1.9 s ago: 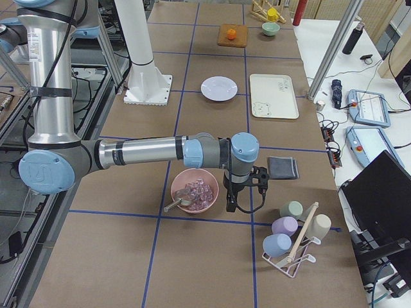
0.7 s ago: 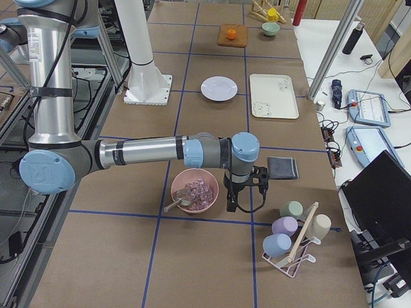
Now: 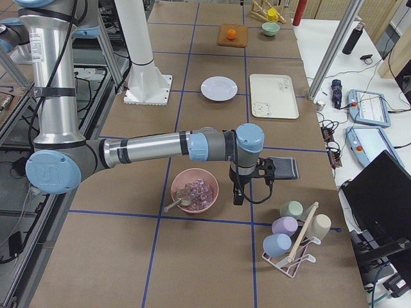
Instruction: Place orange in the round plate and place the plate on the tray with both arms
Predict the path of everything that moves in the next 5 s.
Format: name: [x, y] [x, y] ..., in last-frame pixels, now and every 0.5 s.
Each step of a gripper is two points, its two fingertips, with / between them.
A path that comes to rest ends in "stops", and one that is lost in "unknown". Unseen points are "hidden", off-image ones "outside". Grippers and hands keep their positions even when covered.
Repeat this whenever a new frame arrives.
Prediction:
orange: [231, 34] [231, 34] [231, 34] [231, 34] [231, 34] [231, 34] [231, 33] [232, 32] [230, 38] [225, 61] [221, 76]
robot's left gripper: [242, 1]/[240, 7] [240, 18]/[240, 23] [236, 26]/[236, 31] [235, 28]/[234, 34] [233, 30]/[233, 36] [232, 32]/[231, 39] [230, 35]/[229, 40] [228, 33]/[227, 37] [229, 38]/[230, 43] [222, 61]/[225, 67] [218, 80]/[220, 87]

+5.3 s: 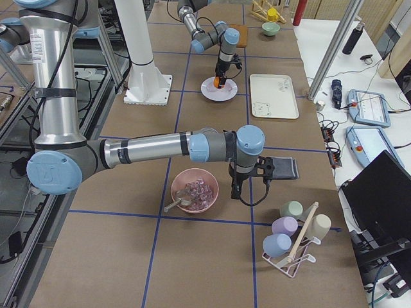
robot's left gripper: [216, 83]/[218, 90] [215, 85]/[218, 91] [216, 86]/[218, 93] [219, 83]/[222, 90] [233, 59]/[235, 66] [245, 36]/[246, 43] stops
robot's right gripper: [236, 174]/[234, 195] [236, 174]/[234, 195] [237, 174]/[235, 195] [241, 165]/[240, 186] [244, 123]/[243, 141] [237, 95]/[234, 111] [227, 90]/[223, 105] [222, 89]/[218, 104] [220, 88]/[215, 102] stops

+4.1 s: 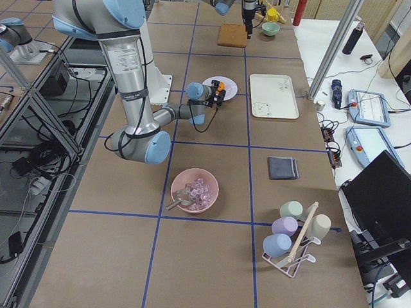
orange: [219, 87] [220, 85] [221, 84] [224, 81] [240, 76] [254, 76] [267, 83] [277, 89] stops
round white plate: [219, 89] [220, 87] [221, 85] [223, 83] [237, 77] [249, 76] [262, 83] [272, 89] stops
robot's left gripper: [246, 34]/[248, 41] [246, 34]/[248, 41] [246, 34]/[247, 41] [246, 34]/[247, 41] [246, 33]/[247, 40] [246, 33]/[248, 40] [245, 34]/[247, 41] [246, 34]/[248, 41] [247, 32]/[248, 38] [250, 17]/[250, 24] outside/[247, 3]
robot's right gripper: [219, 88]/[214, 102] [219, 87]/[214, 101] [220, 87]/[216, 101] [221, 86]/[219, 92] [230, 81]/[229, 82] [256, 84]/[255, 86] [268, 90]/[268, 92] [267, 94]/[265, 98] [262, 102]/[258, 115] [256, 136]/[256, 151] [240, 184]/[245, 203]

